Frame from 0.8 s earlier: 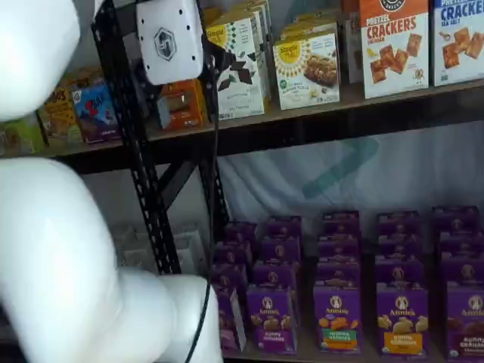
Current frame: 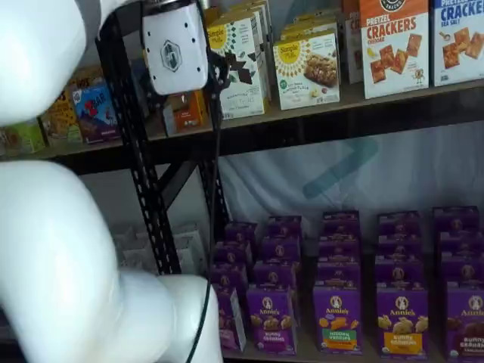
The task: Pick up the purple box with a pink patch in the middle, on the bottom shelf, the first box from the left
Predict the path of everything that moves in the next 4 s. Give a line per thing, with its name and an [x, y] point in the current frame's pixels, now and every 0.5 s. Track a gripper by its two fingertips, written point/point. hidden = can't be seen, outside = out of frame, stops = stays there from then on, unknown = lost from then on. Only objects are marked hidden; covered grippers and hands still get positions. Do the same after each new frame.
gripper: [172, 129]/[215, 124] [181, 155]/[222, 151] [188, 182]/[227, 179] [198, 214]/[235, 214] [210, 241]/[244, 241] [219, 265]/[252, 265] [228, 290]/[259, 289] [227, 303]/[257, 303] [224, 306]/[253, 306]

